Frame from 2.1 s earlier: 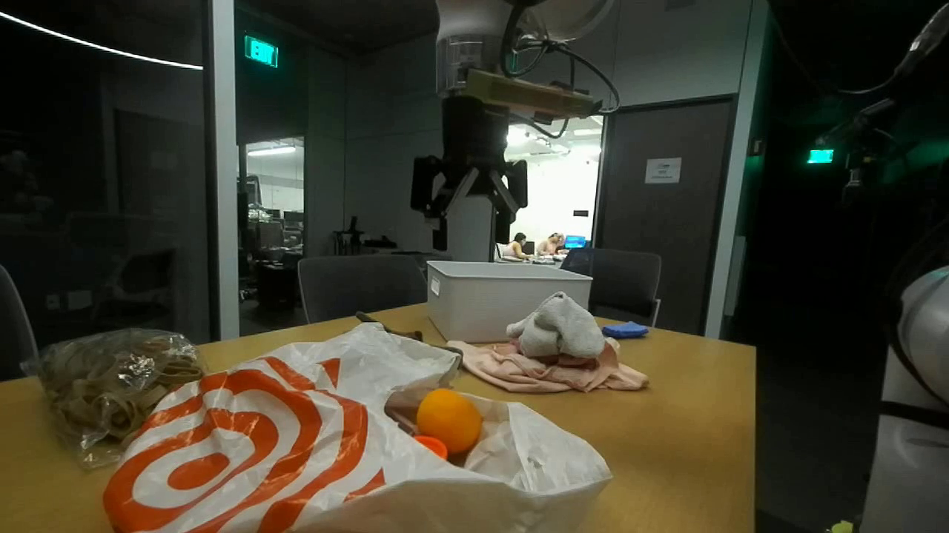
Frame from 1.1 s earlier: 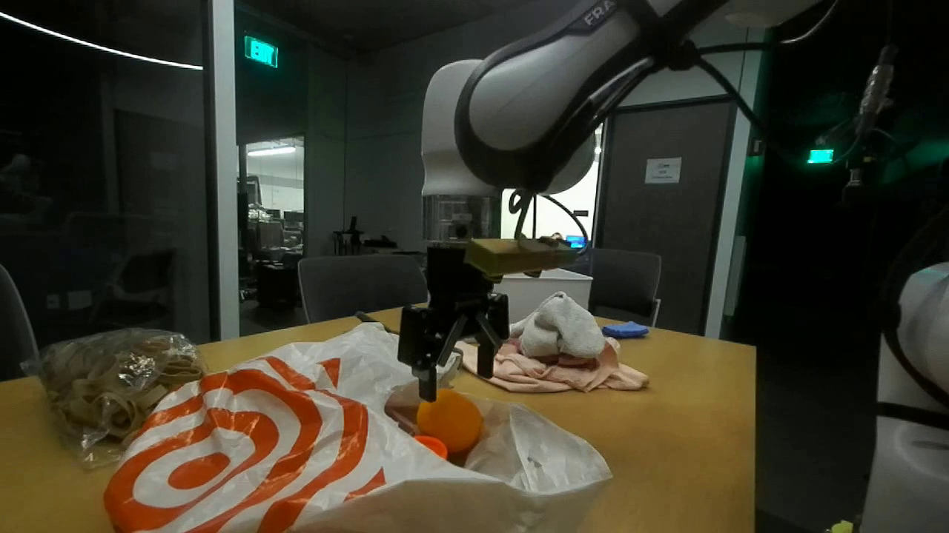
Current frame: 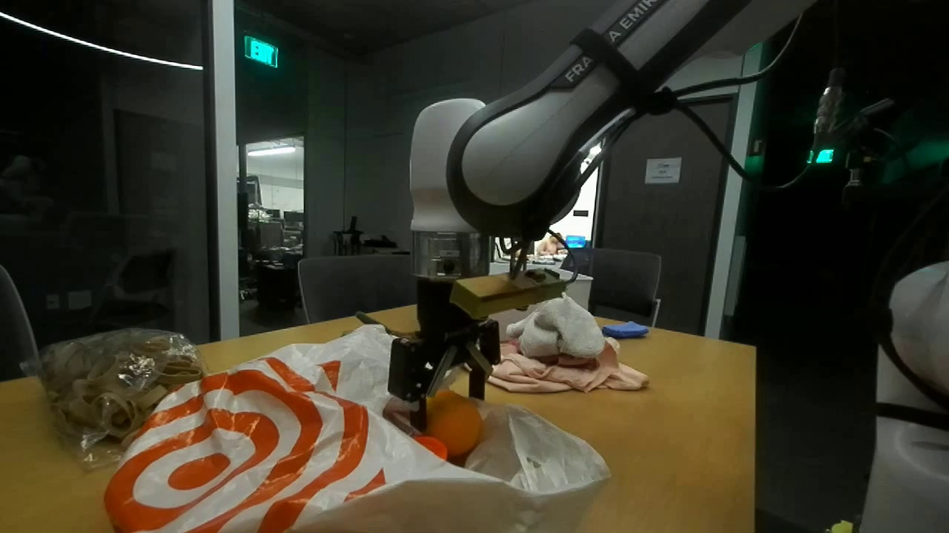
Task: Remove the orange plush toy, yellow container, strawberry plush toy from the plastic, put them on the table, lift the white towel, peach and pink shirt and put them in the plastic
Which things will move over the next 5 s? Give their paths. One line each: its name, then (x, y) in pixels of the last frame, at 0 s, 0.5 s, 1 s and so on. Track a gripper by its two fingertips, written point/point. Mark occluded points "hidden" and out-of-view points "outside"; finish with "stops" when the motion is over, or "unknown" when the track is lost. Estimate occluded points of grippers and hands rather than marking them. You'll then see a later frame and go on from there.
orange plush toy: (449, 423) (449, 424) (447, 429) (443, 435) (448, 424) (471, 374) (515, 343) (540, 363) (534, 373) (526, 381) (526, 396)
gripper: (473, 401)/(421, 427) (465, 402)/(410, 434) (471, 410)/(417, 444) (467, 423)/(437, 441) (464, 412)/(434, 427) (498, 366)/(466, 376) (537, 337)/(505, 340) (556, 361)/(527, 366) (549, 378)/(521, 384) (552, 354)/(499, 368) (511, 362)/(452, 378)

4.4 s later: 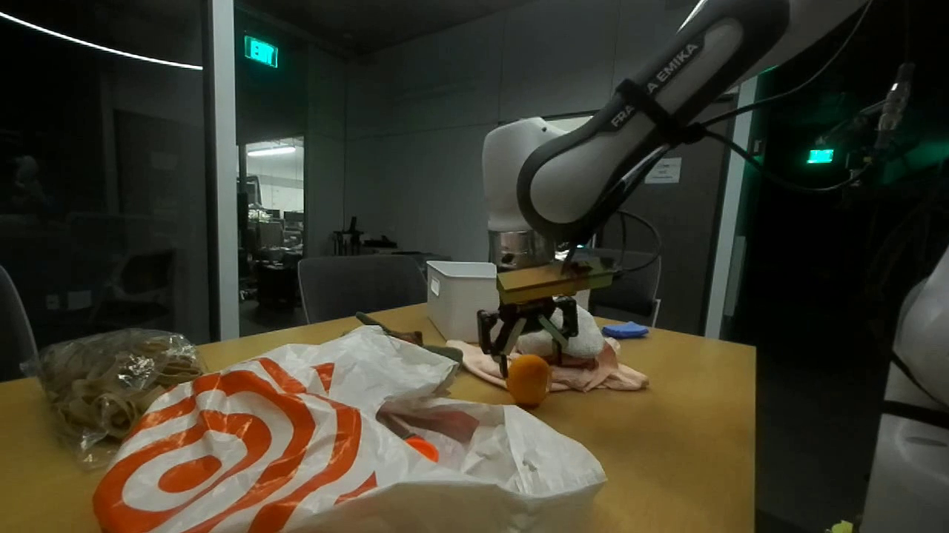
orange plush toy: (528, 379) (520, 390) (552, 419) stops
yellow container with orange lid: (417, 462) (417, 462) (417, 462) (418, 461) (419, 460) (422, 455) (451, 397) (480, 352) (503, 362) (500, 386) (491, 391)
gripper: (554, 362)/(506, 374) (519, 355)/(461, 370) (479, 402)/(427, 426) (452, 444)/(409, 474) (432, 470)/(412, 490) (442, 443)/(439, 446) (466, 392)/(461, 394) (501, 345)/(496, 346) (522, 360)/(517, 361) (524, 384)/(513, 386) (522, 365)/(479, 369)

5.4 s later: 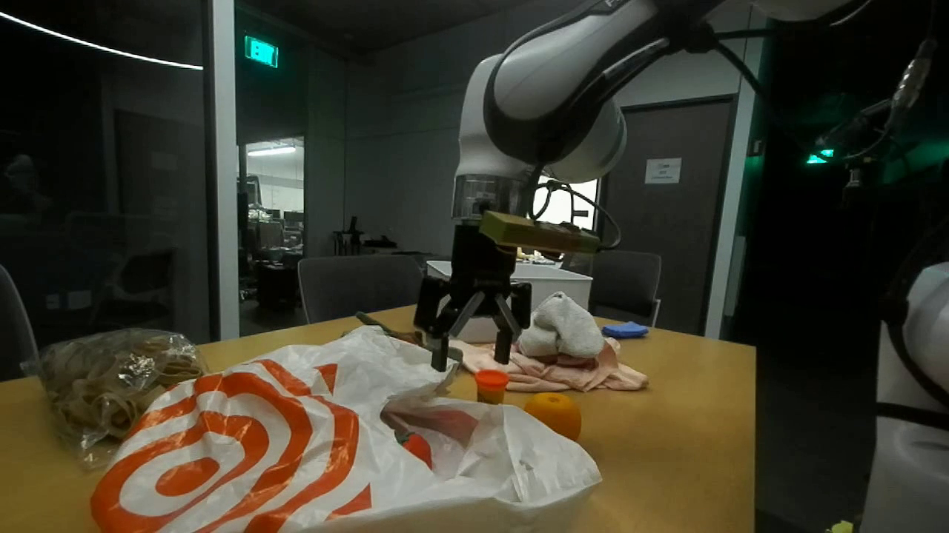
strawberry plush toy: (412, 452) (412, 452) (412, 452) hidden (413, 454) (417, 455) (428, 428) (449, 377) (492, 330) (528, 350) (535, 381)
gripper: (499, 362)/(442, 370) (487, 401)/(433, 426) (478, 422)/(437, 467) (460, 411)/(426, 464) (436, 420)/(399, 471) (424, 442)/(405, 470) (443, 440)/(422, 468) (456, 367)/(427, 384) (508, 324)/(480, 333) (549, 352)/(521, 360) (549, 369)/(511, 381)

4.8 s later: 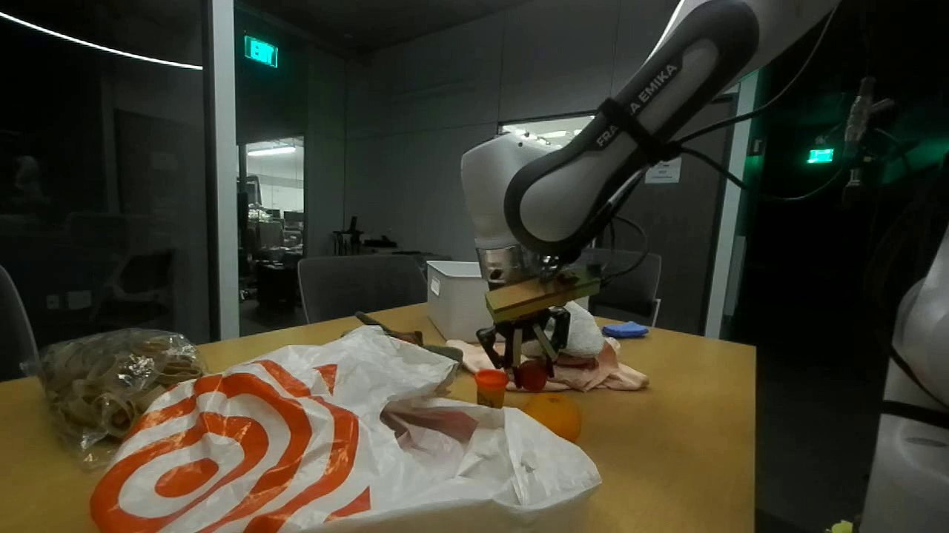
white towel: (558, 329) (558, 329) (558, 329) (558, 329) (558, 329) (558, 329) (558, 329) (558, 331) (555, 332) (544, 315) (520, 284)
gripper: (547, 373)/(519, 383) (549, 357)/(498, 371) (541, 300)/(487, 308) (552, 293)/(498, 299) (567, 292)/(515, 298) (582, 301)/(535, 308) (578, 313)/(534, 321) (570, 319)/(540, 324) (556, 322)/(551, 323) (547, 297)/(543, 297) (529, 249)/(524, 249)

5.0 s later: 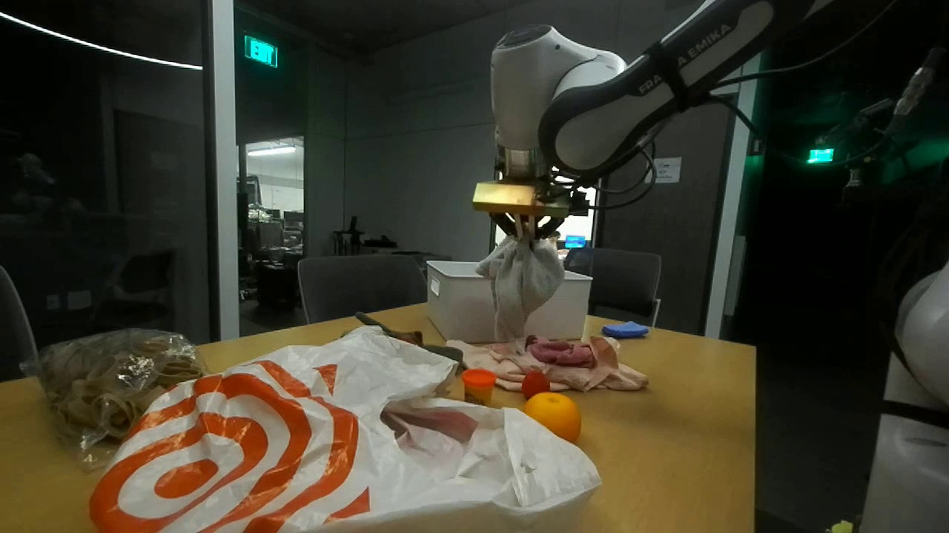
white towel: (520, 284) (493, 279) (470, 302) (455, 322) (473, 361) (499, 404) (484, 417) (459, 423) (457, 437) (439, 453) (431, 454)
white and red plastic bag: (334, 447) (334, 447) (334, 447) (334, 447) (334, 445) (334, 442) (333, 446) (332, 449) (322, 451) (290, 456) (285, 457)
gripper: (529, 249)/(524, 249) (509, 240)/(503, 239) (483, 256)/(477, 255) (468, 276)/(462, 275) (481, 314)/(474, 314) (522, 371)/(517, 374) (493, 375)/(487, 379) (454, 381)/(449, 384) (464, 419)/(460, 423) (437, 417)/(432, 420) (426, 421)/(421, 424)

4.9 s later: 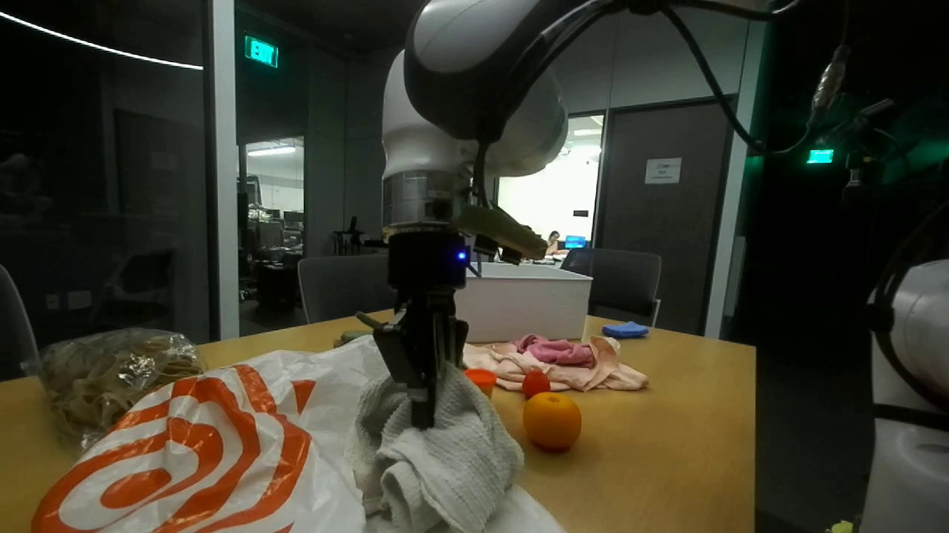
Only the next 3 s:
white towel: (434, 456) (407, 439) (408, 463) (406, 473) stops
white and red plastic bag: (288, 457) (267, 455) stops
gripper: (432, 423)/(427, 425) (391, 394)/(386, 396) (400, 449)/(396, 452) (401, 474)/(393, 480) (397, 413)/(365, 425) (430, 339)/(386, 342) (476, 317)/(432, 326)

